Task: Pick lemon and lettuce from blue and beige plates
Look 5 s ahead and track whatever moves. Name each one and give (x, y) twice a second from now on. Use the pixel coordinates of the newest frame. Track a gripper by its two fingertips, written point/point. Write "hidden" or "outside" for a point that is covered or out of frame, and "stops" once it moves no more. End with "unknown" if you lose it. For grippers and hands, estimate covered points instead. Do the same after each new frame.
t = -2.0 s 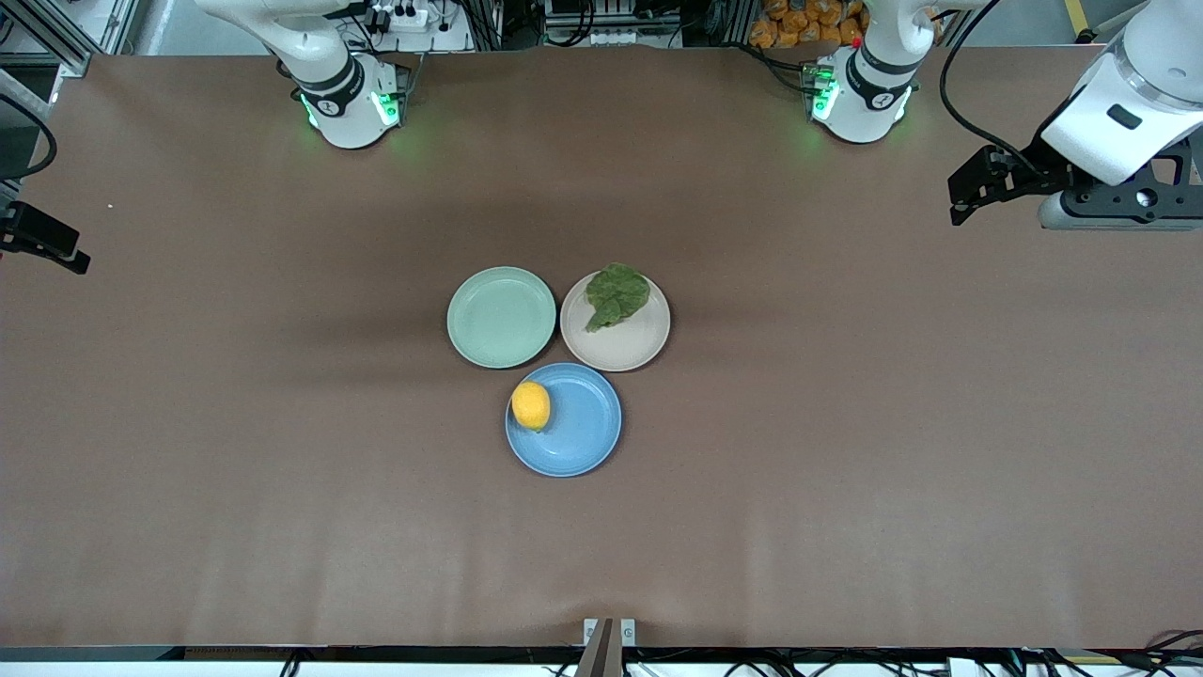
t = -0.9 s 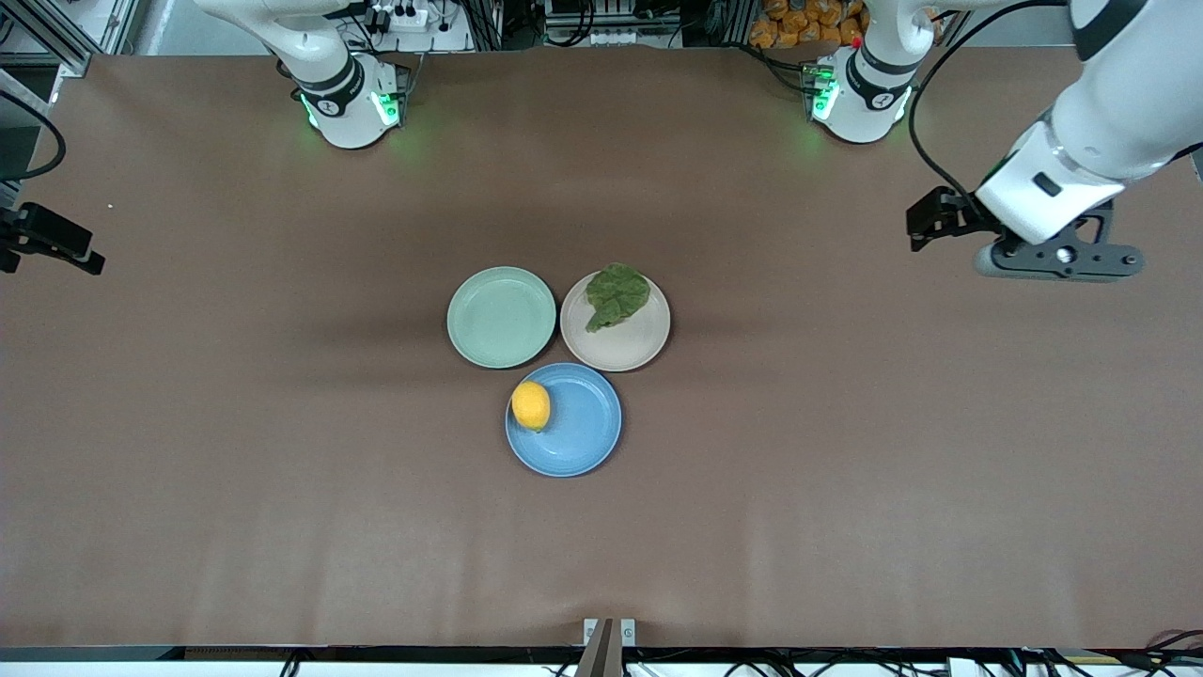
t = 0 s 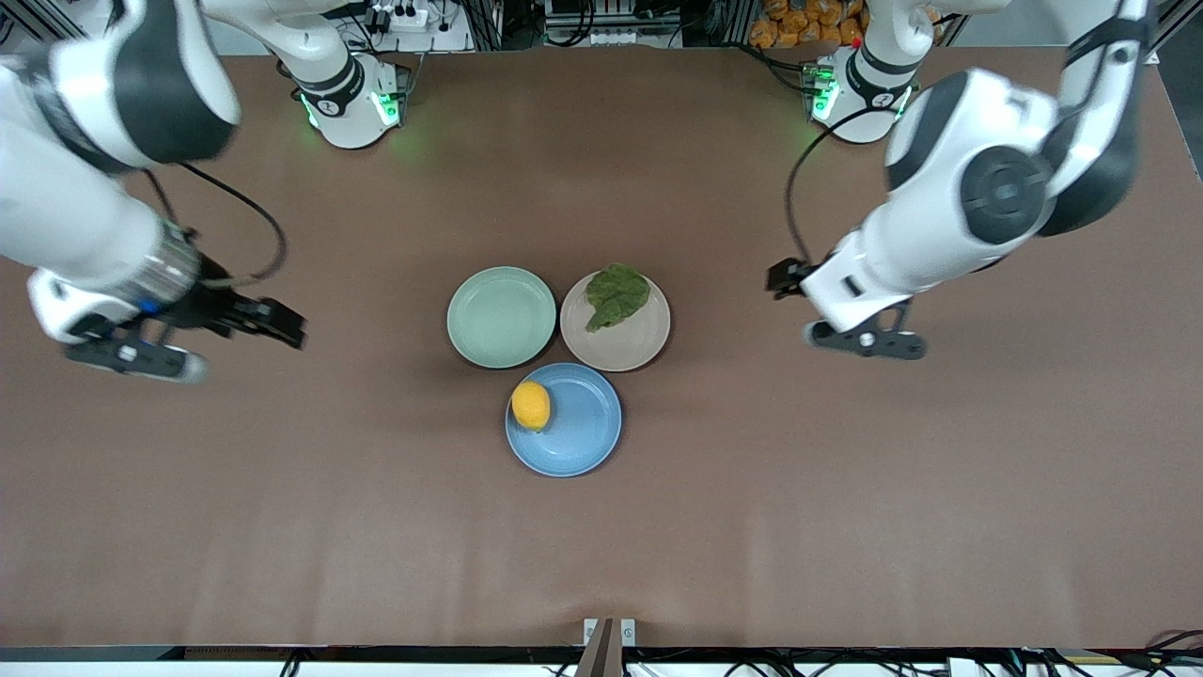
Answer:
yellow lemon: (532, 404) (532, 404) (532, 404) (532, 404) (532, 404) (524, 409) (444, 421) (356, 407) (269, 389) (245, 376) (261, 380)
green lettuce leaf: (617, 295) (617, 295) (617, 295) hidden hidden hidden hidden hidden hidden hidden (812, 374)
robot's left gripper: (781, 295)/(845, 304) (681, 323)/(738, 327) (620, 311)/(672, 311) (601, 306)/(649, 306) (593, 307)/(639, 308) (591, 304)/(637, 305) (602, 309)/(623, 309) (616, 306)/(619, 306) (656, 316)/(659, 316) (731, 358)/(733, 358) (797, 386)/(799, 385)
robot's right gripper: (230, 330)/(295, 340) (372, 396)/(429, 403) (459, 417)/(511, 422) (499, 405)/(549, 408) (514, 407)/(550, 408) (508, 410)/(544, 413) (434, 416)/(473, 421) (297, 393)/(339, 394) (227, 379)/(268, 376) (229, 372)/(266, 369) (245, 377)/(280, 375)

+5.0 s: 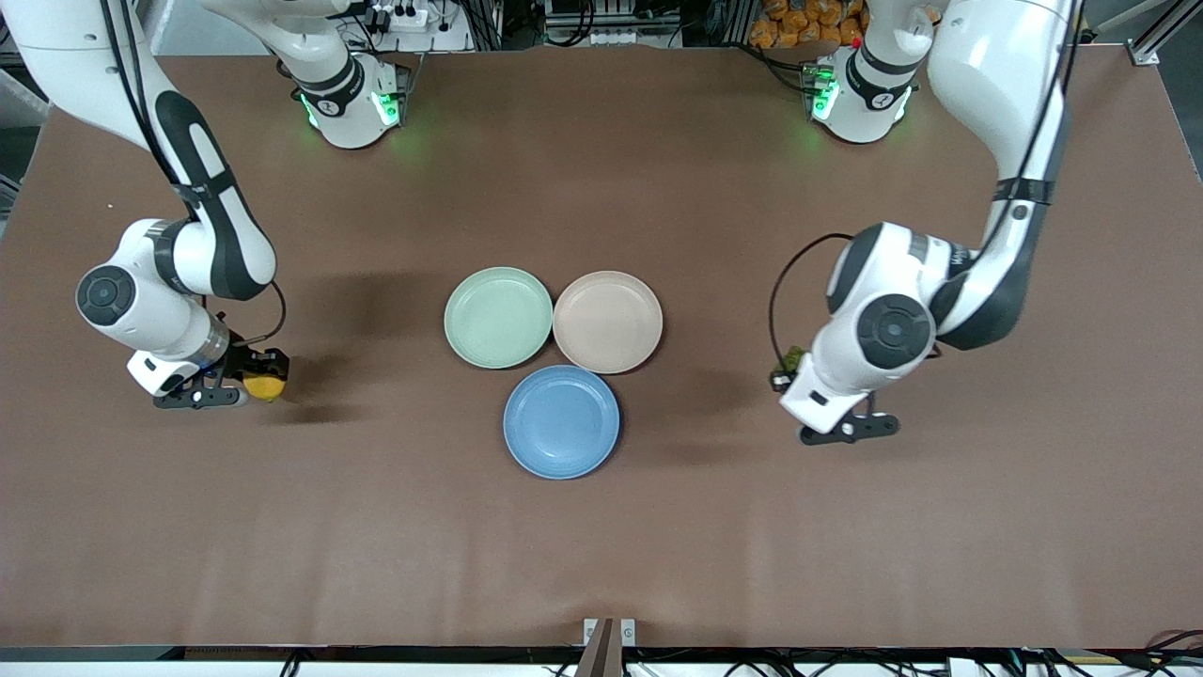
yellow lemon: (261, 380) (287, 376) stops
green lettuce leaf: (812, 374) (859, 390) (857, 400) (855, 410) stops
robot's left gripper: (800, 387)/(803, 386) (857, 399)/(859, 399) (862, 404)/(875, 404) (844, 408)/(895, 409) (847, 376)/(903, 376) (866, 320)/(922, 318) (880, 306)/(938, 302) (904, 302)/(969, 298) (932, 259)/(1007, 255) (947, 246)/(1026, 243) (955, 243)/(1036, 242)
robot's right gripper: (246, 377)/(281, 375) (240, 380)/(288, 378) (212, 373)/(263, 372) (163, 344)/(220, 342) (108, 304)/(175, 302) (45, 269)/(122, 271) (25, 256)/(106, 260) stops

